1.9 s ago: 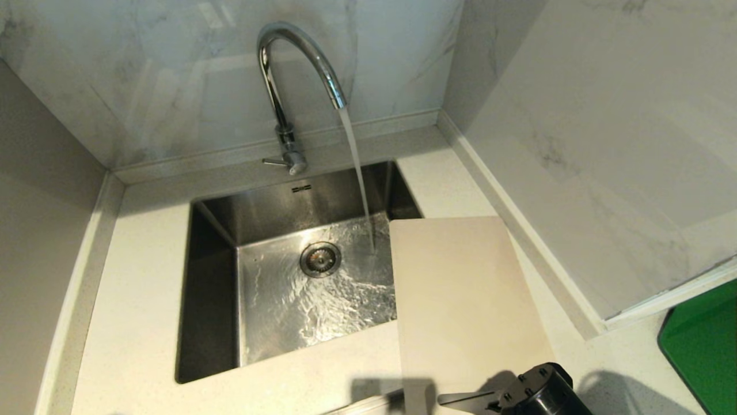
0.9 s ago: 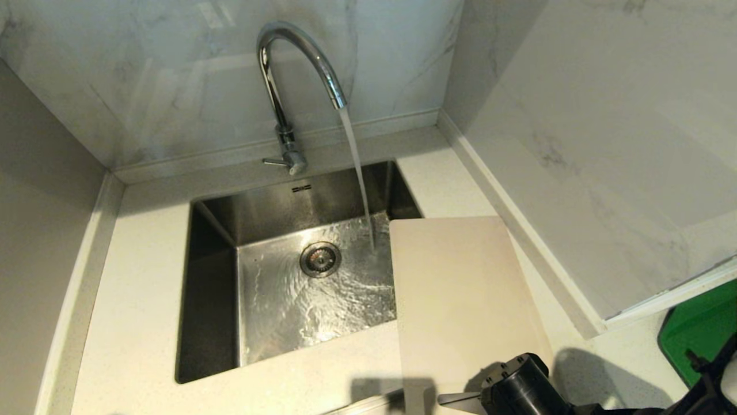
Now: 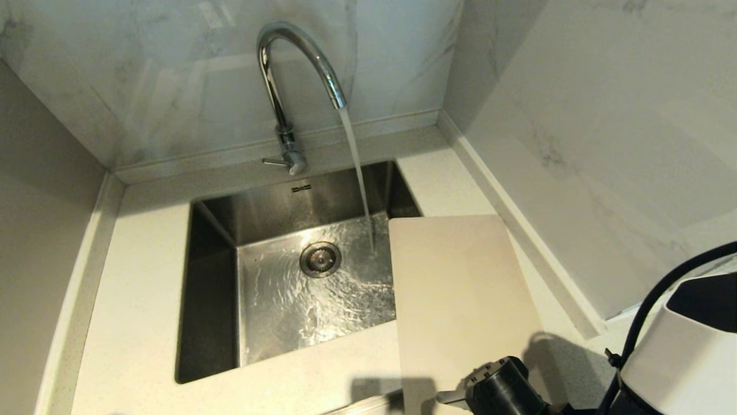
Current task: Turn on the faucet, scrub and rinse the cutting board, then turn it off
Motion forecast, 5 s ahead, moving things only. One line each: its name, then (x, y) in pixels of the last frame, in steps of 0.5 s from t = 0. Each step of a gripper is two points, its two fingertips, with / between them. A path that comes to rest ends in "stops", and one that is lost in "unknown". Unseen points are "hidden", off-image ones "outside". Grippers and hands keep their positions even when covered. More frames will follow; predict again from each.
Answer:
beige cutting board: (469, 318) (469, 318) (469, 318) (471, 328) (482, 328) (492, 320) (504, 304) (518, 286) (533, 270) (521, 265) (435, 261)
robot's right gripper: outside/(479, 400) outside/(476, 407) outside/(472, 403) outside outside outside/(510, 409) (530, 365)/(528, 356) (565, 320)/(563, 313) (587, 303)/(586, 296) (579, 294)/(578, 286) (503, 280)/(501, 272)

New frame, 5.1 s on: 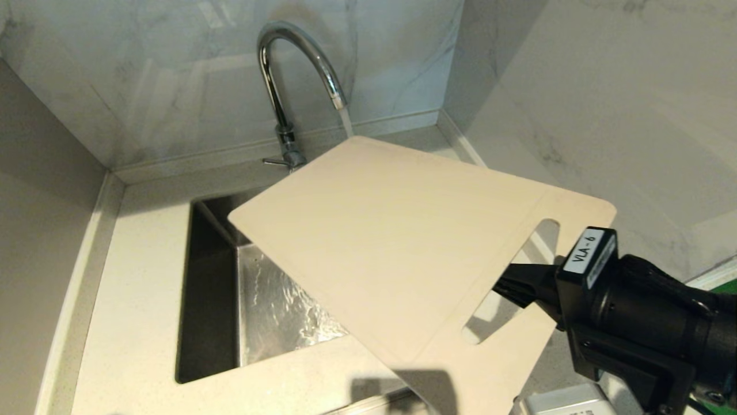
beige cutting board: (421, 261) (356, 272) (363, 276) (362, 263) (364, 249) (365, 234) (367, 224) (368, 213) (366, 216) stops
robot's right gripper: (490, 278)/(488, 271) (427, 271)/(423, 266) (431, 262)/(425, 259) (418, 252)/(413, 251) (418, 241)/(412, 239) (416, 232)/(411, 231) (412, 220)/(407, 219) (413, 202)/(409, 201) stops

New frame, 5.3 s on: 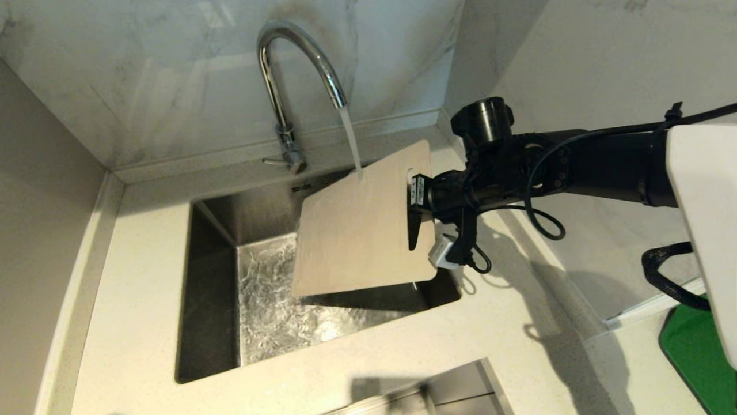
beige cutting board: (367, 224) (342, 225) (329, 225) (325, 223) (313, 222) (290, 223) (277, 230) (285, 233) (292, 230) (294, 224) (292, 223)
yellow and green sponge: hidden hidden hidden hidden hidden (104, 189) (231, 173) (268, 176) (251, 196) (217, 218) (203, 223)
robot's left gripper: outside outside outside outside outside (111, 199)/(112, 199) (244, 183)/(245, 182) (276, 178)/(277, 178) (257, 215)/(258, 215) (217, 227)/(218, 226) (195, 234)/(195, 233)
robot's right gripper: (409, 210)/(405, 209) (393, 207)/(389, 206) (383, 207)/(378, 206) (382, 205)/(377, 203) (369, 203)/(364, 201) (348, 203)/(342, 201) (336, 207)/(330, 205) (336, 210)/(331, 209) (337, 208)/(332, 206) (338, 201)/(333, 199) (338, 200)/(333, 198)

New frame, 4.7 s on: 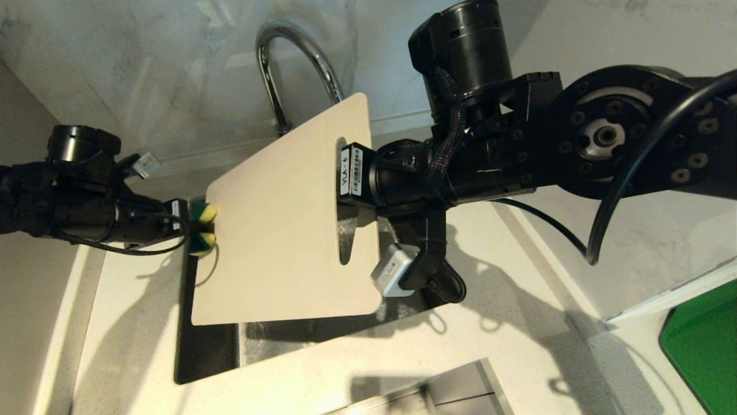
beige cutting board: (294, 222) (291, 224) (284, 226) (288, 224) (291, 223) (293, 219) (288, 223) (285, 222) (295, 218) (308, 208) (310, 206)
yellow and green sponge: (201, 228) (207, 218) (259, 199) (238, 222) (217, 244) (187, 266) (198, 248) (239, 242) (260, 272) (236, 275) (199, 279)
robot's left gripper: (201, 234)/(202, 234) (209, 223)/(210, 223) (262, 208)/(263, 208) (255, 238)/(256, 237) (219, 253)/(220, 252) (185, 273)/(186, 273) (203, 262)/(204, 261) (246, 250)/(247, 249) (264, 284)/(265, 284) (236, 282)/(237, 282) (197, 290)/(198, 290)
robot's right gripper: (338, 200)/(333, 198) (338, 202)/(333, 200) (339, 202)/(334, 201) (340, 202)/(335, 201) (343, 201)/(337, 199) (347, 200)/(342, 198) (347, 206)/(342, 205) (348, 204)/(342, 202) (353, 200)/(348, 198) (357, 193)/(352, 191) (359, 190)/(354, 187)

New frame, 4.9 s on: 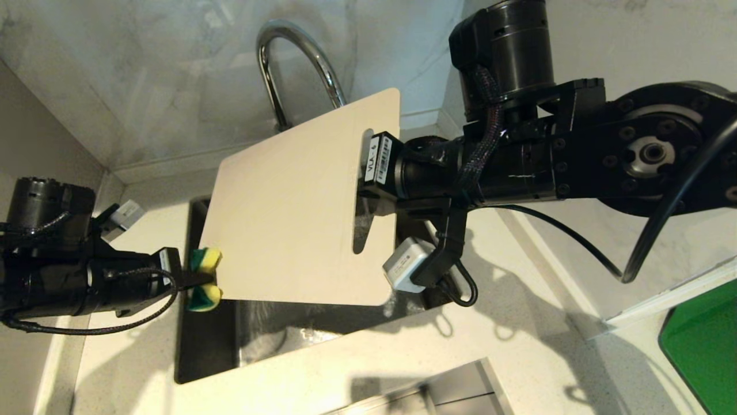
beige cutting board: (310, 206) (310, 205) (292, 218) (280, 230) (292, 233) (290, 229) (284, 240) (321, 243) (331, 248) (337, 243) (342, 230)
yellow and green sponge: (205, 279) (184, 280) (212, 218) (243, 167) (265, 182) (212, 209) (181, 210) (175, 169) (159, 147) (153, 139) (156, 141)
robot's left gripper: (206, 286)/(207, 285) (187, 289)/(188, 289) (194, 226)/(195, 225) (255, 172)/(256, 172) (267, 191)/(267, 190) (214, 217)/(215, 217) (184, 216)/(184, 216) (180, 177)/(181, 177) (165, 156)/(165, 156) stops
robot's right gripper: (359, 191)/(353, 188) (360, 190)/(355, 187) (356, 201)/(351, 199) (338, 214)/(332, 212) (340, 214)/(335, 212) (342, 207)/(337, 205) (348, 219)/(342, 217) (376, 227)/(371, 225) (377, 236)/(373, 235) (385, 233)/(381, 231) (394, 219)/(390, 218)

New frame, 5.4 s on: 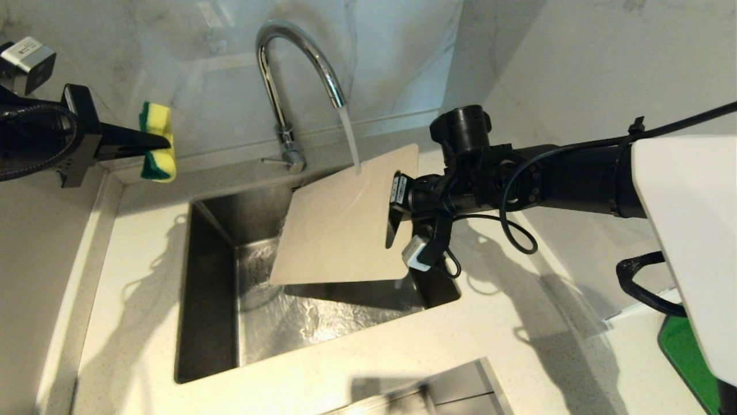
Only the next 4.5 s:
beige cutting board: (347, 220) (343, 221) (340, 220) (326, 230) (316, 234) (310, 235) stops
yellow and green sponge: (158, 142) (158, 142) (162, 145) (193, 169) (241, 203) (267, 185) (260, 197) (253, 208) (239, 223) (229, 224)
robot's left gripper: (165, 153)/(166, 152) (166, 153)/(166, 152) (171, 157)/(172, 156) (204, 183)/(205, 182) (245, 213)/(246, 212) (272, 192)/(273, 191) (290, 195)/(291, 195) (283, 205)/(284, 205) (240, 232)/(241, 232) (227, 234)/(228, 234)
robot's right gripper: (393, 209)/(390, 207) (392, 208)/(388, 206) (383, 212)/(379, 211) (374, 213)/(370, 211) (367, 217)/(363, 216) (360, 219)/(356, 217) (360, 219)/(355, 217) (360, 217)/(355, 215) stops

